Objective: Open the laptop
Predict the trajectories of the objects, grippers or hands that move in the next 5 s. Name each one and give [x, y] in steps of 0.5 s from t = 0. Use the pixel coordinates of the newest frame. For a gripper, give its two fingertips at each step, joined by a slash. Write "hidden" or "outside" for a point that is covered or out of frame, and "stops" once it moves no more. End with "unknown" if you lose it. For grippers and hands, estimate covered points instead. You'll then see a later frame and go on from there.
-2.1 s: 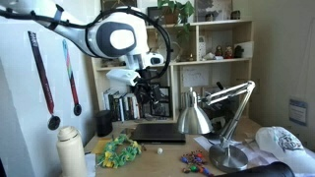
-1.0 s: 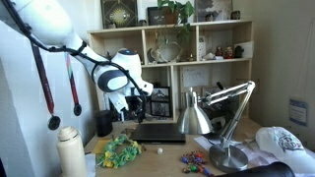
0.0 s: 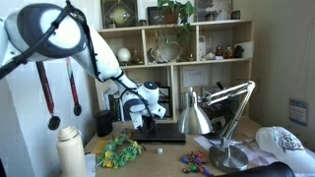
dark gray laptop: [158, 133] [158, 133] [158, 133] [158, 133] [158, 133] [159, 132] [161, 132] [161, 131] [161, 125] stops
gripper: [151, 134]/[146, 123] [152, 138]/[148, 127] [152, 140]/[149, 128] [151, 140]/[149, 129] [151, 140]/[149, 127] [152, 139]/[151, 126] [155, 134]/[153, 121] [154, 123]/[152, 112] [152, 110]/[148, 99] [148, 100]/[143, 90] [147, 97]/[142, 88]

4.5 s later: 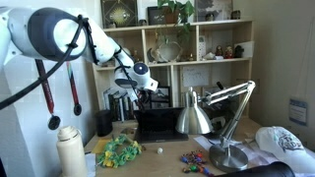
gripper: [147, 99]/[142, 89] [147, 98]/[142, 88] [153, 114]/[148, 104] [150, 115]/[146, 105] [146, 115]/[142, 104] [145, 111]/[142, 100] [145, 109]/[141, 98] [145, 105]/[141, 95] [144, 102]/[140, 93] [143, 101]/[138, 92] [143, 100]/[138, 91]

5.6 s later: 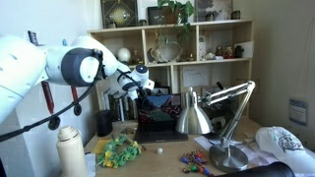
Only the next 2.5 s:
gripper: [144, 99]/[138, 91] [146, 99]/[141, 91] [151, 102]/[146, 93] [149, 113]/[142, 104] [136, 119]/[126, 110] [130, 117]/[120, 107]

